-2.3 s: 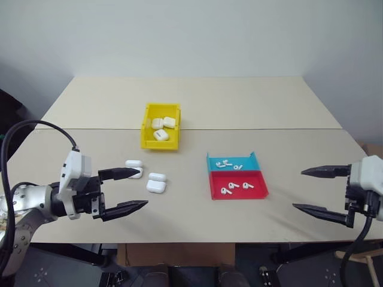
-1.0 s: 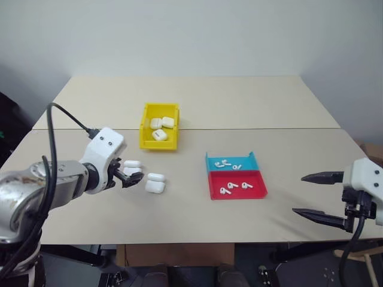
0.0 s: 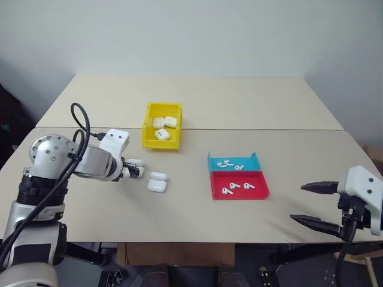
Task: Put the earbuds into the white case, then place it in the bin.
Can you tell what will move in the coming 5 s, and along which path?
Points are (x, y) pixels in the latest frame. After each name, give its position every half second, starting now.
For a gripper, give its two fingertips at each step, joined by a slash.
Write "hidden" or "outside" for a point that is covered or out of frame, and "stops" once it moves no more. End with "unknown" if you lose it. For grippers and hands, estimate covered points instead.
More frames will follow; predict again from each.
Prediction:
white earbud charging case: (133, 169) (135, 168) (136, 168) (136, 168) (135, 166) (141, 140) (164, 145) (178, 174) (177, 186) stops
left gripper: (121, 169)/(139, 173) (125, 172)/(143, 175) (127, 173)/(146, 175) (127, 173)/(146, 175) (126, 170)/(144, 172) (134, 144)/(152, 150) (157, 143)/(175, 159) (171, 166)/(187, 188) (170, 176)/(187, 199) stops
right gripper: (300, 188)/(290, 215) (303, 189)/(290, 216) (303, 191)/(289, 217) (303, 192)/(290, 219) (304, 191)/(290, 217) (305, 178)/(291, 205) (291, 165)/(280, 196) (263, 171)/(260, 200) (249, 178)/(250, 200) (247, 178)/(247, 193) (246, 180)/(246, 191)

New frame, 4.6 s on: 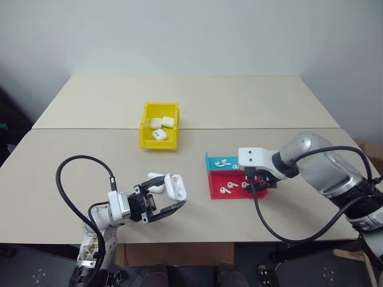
white earbud charging case: (175, 187) (178, 188) (178, 184) (178, 187) (178, 188) (179, 188) (179, 188) (184, 180) (192, 172) (196, 169) (198, 170)
white earbud: (247, 185) (247, 185) (247, 185) (246, 185) (246, 185) (246, 185) (246, 184) (247, 160) (244, 128) (232, 120) (213, 141)
left gripper: (168, 178)/(186, 201) (170, 179)/(189, 202) (170, 175)/(189, 197) (171, 177)/(189, 200) (171, 179)/(189, 202) (171, 179)/(189, 201) (172, 179)/(190, 201) (177, 172)/(196, 195) (186, 163)/(205, 191) (190, 160)/(210, 191) (191, 160)/(211, 193)
right gripper: (245, 178)/(244, 191) (246, 181)/(246, 191) (245, 182)/(245, 190) (244, 182)/(245, 189) (244, 182)/(244, 188) (243, 182)/(244, 188) (243, 182)/(244, 187) (245, 157)/(243, 164) (242, 122)/(238, 133) (229, 112)/(225, 127) (209, 133)/(208, 147)

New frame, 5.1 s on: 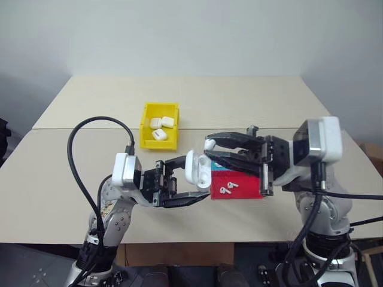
white earbud charging case: (198, 170) (199, 171) (199, 171) (199, 171) (198, 173) (186, 179) (174, 191) (171, 196) (172, 194) stops
white earbud: (209, 146) (203, 152) (204, 156) (204, 158) (204, 163) (190, 171) (178, 183) (174, 188) (176, 186) stops
left gripper: (191, 160)/(211, 193) (192, 160)/(211, 194) (192, 161)/(211, 193) (192, 161)/(211, 193) (192, 162)/(210, 194) (179, 169)/(196, 199) (168, 180)/(184, 208) (165, 186)/(181, 213) (167, 184)/(182, 210) stops
right gripper: (205, 138)/(204, 152) (200, 143)/(199, 157) (201, 148)/(199, 161) (201, 149)/(199, 163) (205, 145)/(201, 169) (221, 134)/(218, 154) (221, 140)/(221, 155) (220, 149)/(223, 159) (218, 157)/(220, 165) (217, 159)/(219, 166) (216, 160)/(218, 167)

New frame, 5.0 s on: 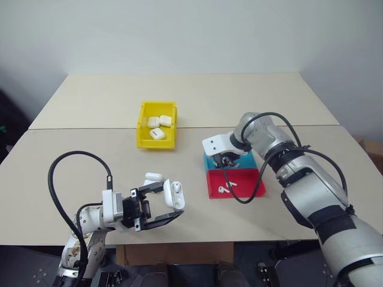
white earbud charging case: (174, 195) (175, 195) (175, 195) (175, 195) (176, 183) (184, 152) (196, 152) (202, 155) stops
white earbud: (177, 187) (178, 187) (178, 187) (178, 187) (179, 175) (188, 144) (200, 145) (206, 147) stops
white earbud: (218, 164) (218, 164) (218, 164) (218, 164) (227, 129) (264, 97) (244, 119) (227, 137) (215, 149) (212, 153) (209, 158)
left gripper: (169, 185)/(184, 211) (169, 185)/(185, 211) (170, 185)/(186, 211) (170, 185)/(186, 211) (169, 173)/(187, 199) (177, 146)/(197, 170) (189, 146)/(207, 173) (195, 147)/(213, 176) stops
right gripper: (216, 160)/(218, 167) (216, 161)/(217, 166) (216, 161)/(217, 166) (216, 161)/(217, 166) (226, 125)/(223, 133) (266, 90)/(259, 100) (244, 111)/(239, 124) (227, 129)/(223, 142) (215, 142)/(212, 153) (212, 146)/(209, 158) (209, 151)/(206, 163)

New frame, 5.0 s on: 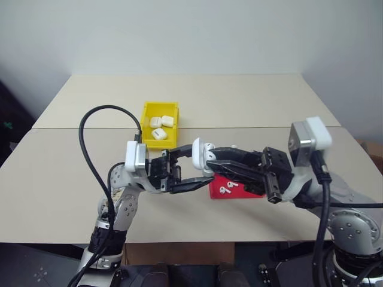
white earbud charging case: (203, 157) (203, 157) (208, 155) (216, 151) (218, 151) (218, 149) (213, 145) (203, 143) (167, 88) (161, 120) (164, 124)
white earbud: (209, 148) (208, 149) (212, 148) (220, 144) (221, 144) (221, 146) hidden hidden hidden hidden hidden
white earbud: (209, 158) (208, 161) (213, 159) (221, 155) (223, 155) (223, 155) hidden hidden hidden hidden hidden
left gripper: (197, 148)/(215, 178) (197, 149)/(214, 177) (203, 147)/(216, 174) (210, 142)/(221, 168) (212, 141)/(223, 168) (212, 140)/(223, 166) (208, 136)/(219, 162) (198, 134)/(211, 161) (157, 88)/(178, 97) (153, 118)/(168, 119) (152, 137)/(165, 148)
right gripper: (209, 151)/(206, 163) (227, 135)/(223, 153) (228, 115)/(226, 128) (204, 123)/(204, 126) (201, 135)/(200, 138) (210, 138)/(210, 141) (224, 133)/(224, 136) (240, 126)/(239, 128) (252, 136)/(251, 138) (254, 136)/(253, 138) (270, 158)/(269, 160)

